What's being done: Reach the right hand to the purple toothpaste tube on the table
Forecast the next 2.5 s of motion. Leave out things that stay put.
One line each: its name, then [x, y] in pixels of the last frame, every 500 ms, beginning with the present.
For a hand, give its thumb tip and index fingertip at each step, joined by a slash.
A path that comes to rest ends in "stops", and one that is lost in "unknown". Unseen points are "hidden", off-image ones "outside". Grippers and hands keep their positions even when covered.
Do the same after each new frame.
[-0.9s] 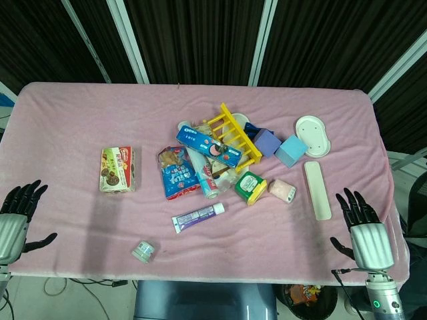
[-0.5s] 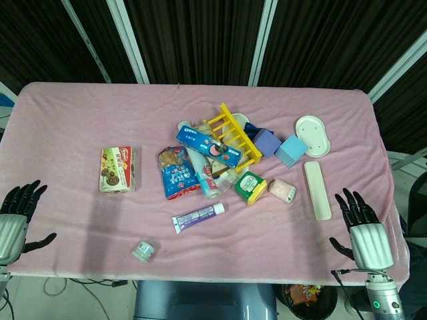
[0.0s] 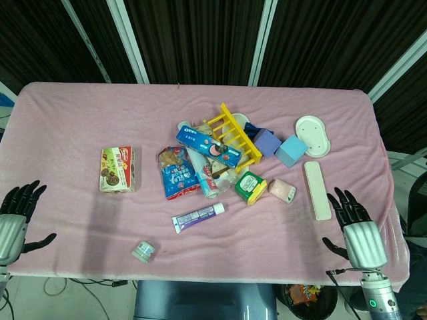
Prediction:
right hand: [324, 239]/[328, 194] [263, 230]/[250, 190] [205, 243]/[188, 213] [189, 242]/[171, 217] [192, 230]/[176, 210] [195, 229]/[182, 212]

